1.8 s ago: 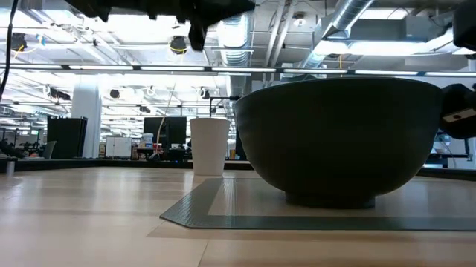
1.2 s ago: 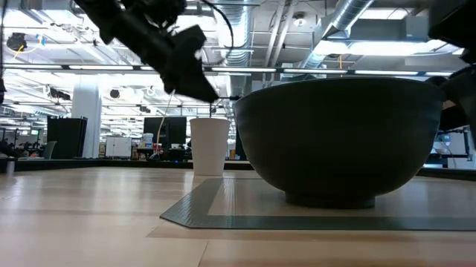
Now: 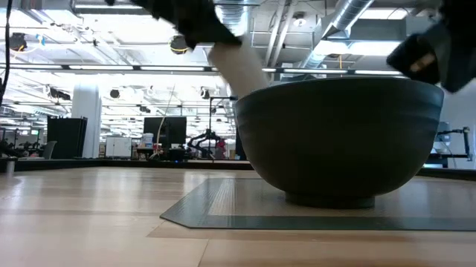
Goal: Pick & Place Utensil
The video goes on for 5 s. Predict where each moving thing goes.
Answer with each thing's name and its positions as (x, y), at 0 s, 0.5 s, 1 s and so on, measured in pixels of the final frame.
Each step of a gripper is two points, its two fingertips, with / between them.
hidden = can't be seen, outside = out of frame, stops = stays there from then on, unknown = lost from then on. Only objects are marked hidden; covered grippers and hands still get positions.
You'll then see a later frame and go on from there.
white paper cup: (240, 68) (318, 26) hidden hidden hidden hidden hidden hidden hidden hidden hidden
robot's left gripper: (240, 47)/(240, 46) outside (361, 91)/(362, 90) (356, 110)/(357, 109) (360, 106)/(363, 103) (370, 72)/(376, 65) (308, 9)/outside (221, 20)/(218, 7) (202, 15)/outside (201, 5)/outside (202, 0)/outside
robot's right gripper: outside/(455, 87) outside outside outside outside outside/(473, 53) outside outside outside outside outside

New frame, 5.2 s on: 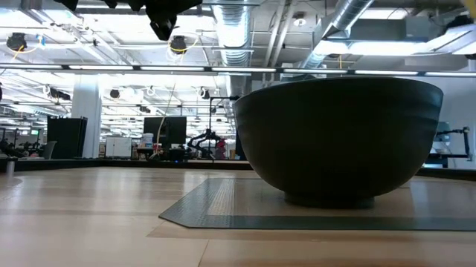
yellow plastic utensil: (470, 6) (391, 36) (354, 45) (332, 56) (338, 63) stops
robot's left gripper: outside (203, 0)/outside (202, 3)/outside (203, 3)/outside (203, 3)/outside outside (127, 32)/(121, 22) (123, 54)/(119, 46) (127, 63)/(121, 55) (129, 74)/(123, 67) (130, 81)/(124, 75)
robot's right gripper: outside outside (341, 3)/(340, 3) outside outside outside (370, 20)/(364, 25) (369, 60)/(364, 64) (366, 66)/(362, 70) stops

